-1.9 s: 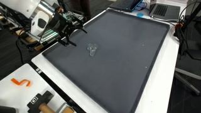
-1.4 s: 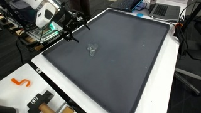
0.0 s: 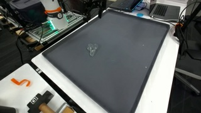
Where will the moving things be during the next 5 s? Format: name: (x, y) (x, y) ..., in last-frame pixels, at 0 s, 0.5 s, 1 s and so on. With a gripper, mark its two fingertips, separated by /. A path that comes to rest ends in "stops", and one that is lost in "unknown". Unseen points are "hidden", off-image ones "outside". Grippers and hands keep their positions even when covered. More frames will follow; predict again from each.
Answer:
gripper: (87, 22)/(99, 18) (92, 22)/(102, 20) (94, 24)/(104, 22) (95, 25)/(105, 22) (94, 34)/(106, 30) (88, 40)/(101, 37) (86, 44)/(98, 41) (86, 46)/(98, 44) (90, 47)/(96, 46) (92, 47)/(93, 47) (92, 47)/(93, 47)

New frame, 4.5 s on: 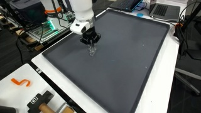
gripper: (92, 47)/(93, 47) (92, 47)/(93, 47) (90, 48)/(96, 46) (87, 47)/(99, 44) (86, 43)/(98, 40) (86, 34)/(99, 32) (90, 25)/(101, 26) (94, 24)/(104, 26) (97, 25)/(105, 27) (98, 25)/(106, 27) (96, 27)/(105, 28)

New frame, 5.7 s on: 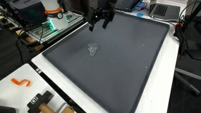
gripper: (91, 31)/(103, 29) (83, 34)/(97, 28) (77, 37)/(90, 28) (77, 39)/(88, 27) (79, 40)/(88, 28) (79, 42)/(88, 29) (80, 43)/(88, 31) (83, 42)/(91, 29) (84, 41)/(93, 30) (85, 39)/(95, 29) (86, 36)/(96, 27)

